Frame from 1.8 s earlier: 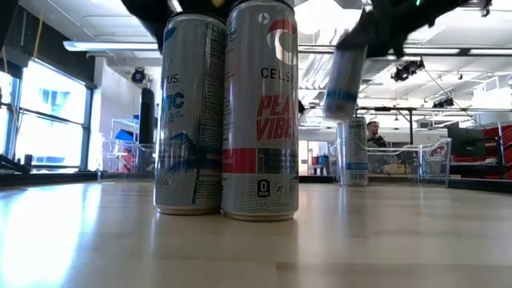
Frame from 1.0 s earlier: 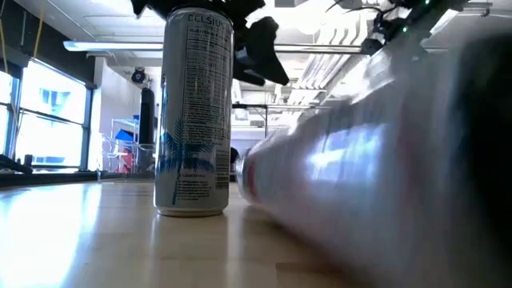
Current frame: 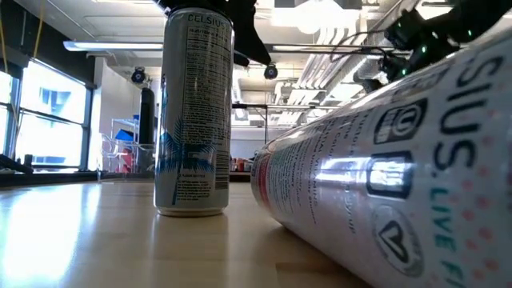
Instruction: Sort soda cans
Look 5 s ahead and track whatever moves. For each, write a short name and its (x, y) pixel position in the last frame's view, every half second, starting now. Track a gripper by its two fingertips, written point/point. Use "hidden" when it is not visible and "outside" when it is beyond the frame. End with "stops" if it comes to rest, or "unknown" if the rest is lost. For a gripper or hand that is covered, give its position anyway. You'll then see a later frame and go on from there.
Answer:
Tropical Vibe Celsius can: hidden hidden hidden hidden hidden hidden hidden hidden (256, 174) (259, 168) (295, 137)
robot's left gripper: (249, 65)/(269, 64) (270, 77)/(285, 72) (296, 104)/(307, 102) (289, 112)/(302, 111) (289, 111)/(303, 111) (289, 111)/(303, 110) (277, 120)/(290, 124) (254, 130)/(246, 141) (255, 174)/(223, 187) (254, 182)/(234, 192) (322, 114)/(319, 109)
robot's right gripper: (370, 114)/(385, 115) (366, 138)/(381, 139) (369, 108)/(391, 112) (367, 88)/(377, 103) (385, 136)/(394, 142) (379, 162)/(385, 166) (364, 131)/(357, 136) (344, 83)/(336, 88) (385, 55)/(370, 70) (394, 38)/(380, 52) (400, 11)/(386, 33)

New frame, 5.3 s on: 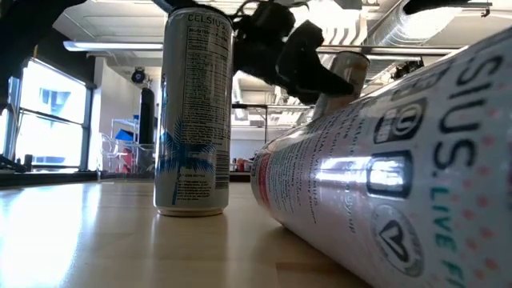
Peach Vibe Celsius can: (386, 166) (386, 166) (386, 166) (386, 166) (386, 166) (386, 166) (386, 166) (382, 166) (372, 164) (377, 90) (382, 16)
Tropical Vibe Celsius can: (336, 104) (317, 135) (313, 141) (314, 140) (314, 140) (314, 140) (314, 140) (314, 140) hidden hidden (314, 140)
robot's left gripper: (350, 102)/(350, 95) (325, 124)/(335, 116) (319, 142)/(331, 133) (324, 119)/(333, 106) (303, 62)/(313, 52) outside outside outside outside outside outside
robot's right gripper: outside/(405, 11) outside/(409, 14) outside/(403, 16) outside/(410, 20) outside/(400, 26) outside outside/(348, 18) (462, 160)/(287, 105) (382, 254)/(253, 201) (418, 225)/(320, 196) (384, 14)/(342, 26)

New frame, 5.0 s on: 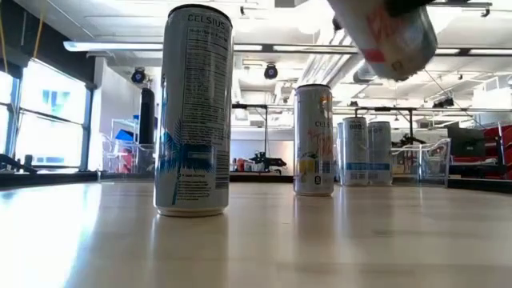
Peach Vibe Celsius can: (382, 16) (401, 4) (401, 11) (401, 13) (404, 12) (406, 16) (371, 13) (289, 20) (216, 67) (143, 113) (99, 130)
robot's left gripper: outside outside outside outside outside outside outside outside (170, 56)/(176, 44) (147, 108)/(146, 95) (137, 129)/(121, 120)
robot's right gripper: (384, 14)/(342, 26) outside/(376, 0) outside/(376, 24) outside/(375, 19) outside/(375, 19) outside/(376, 24) (401, 7)/(371, 46) (379, 9)/(369, 42) (382, 14)/(371, 50) (381, 27)/(371, 62) (381, 34)/(372, 68)

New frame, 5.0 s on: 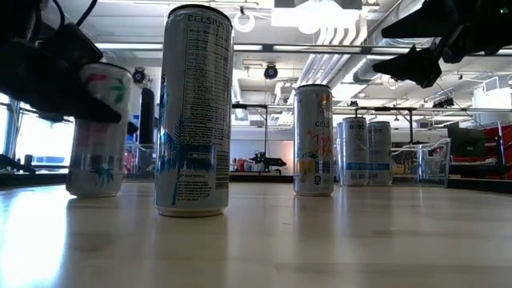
Peach Vibe Celsius can: (99, 130) (101, 130) (103, 130) (92, 129) (93, 129) (100, 130) (106, 131) (119, 106) (130, 86) hidden hidden
robot's left gripper: (137, 129)/(121, 120) (141, 120)/(126, 105) (156, 80)/(139, 68) (131, 81)/(114, 71) (111, 70)/(96, 53) (114, 80)/(105, 69) (120, 89)/(113, 82) (123, 89)/(118, 83) (144, 22)/(139, 6) outside outside
robot's right gripper: (381, 34)/(372, 68) (381, 37)/(373, 70) (381, 38)/(373, 72) (382, 42)/(374, 74) (381, 41)/(374, 75) (381, 41)/(374, 75) (381, 42)/(374, 76) (382, 44)/(375, 77) (382, 45)/(375, 79) (382, 45)/(375, 79) (378, 48)/(375, 81)

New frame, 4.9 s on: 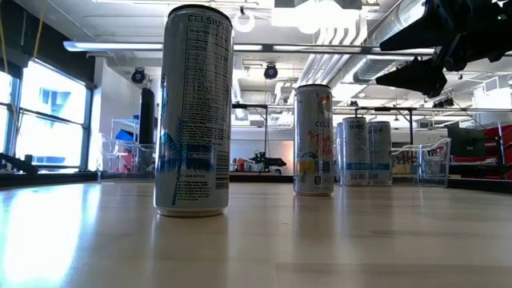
robot's left gripper: outside outside outside outside outside outside outside outside outside (259, 55)/(267, 42) (260, 57)/(268, 41)
robot's right gripper: (379, 48)/(375, 81) (378, 48)/(375, 81) (377, 48)/(375, 80) (377, 48)/(375, 80) (377, 48)/(375, 80) (352, 22)/(348, 53) outside/(363, 8) outside/(384, 16) outside/(362, 7) outside outside

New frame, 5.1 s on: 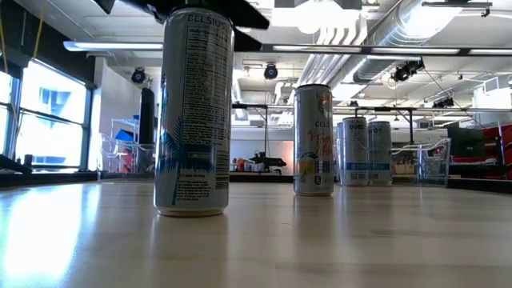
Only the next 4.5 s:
robot's left gripper: (262, 47)/(269, 28) outside outside outside (188, 17)/outside (182, 61)/(197, 53) (187, 56)/(199, 47) (187, 18)/outside (188, 22)/(190, 6) (181, 45)/(191, 30)
robot's right gripper: outside outside outside outside (347, 41)/(357, 51) (337, 73)/(348, 76) outside/(314, 23) (314, 26)/(306, 42) outside outside/(213, 28)

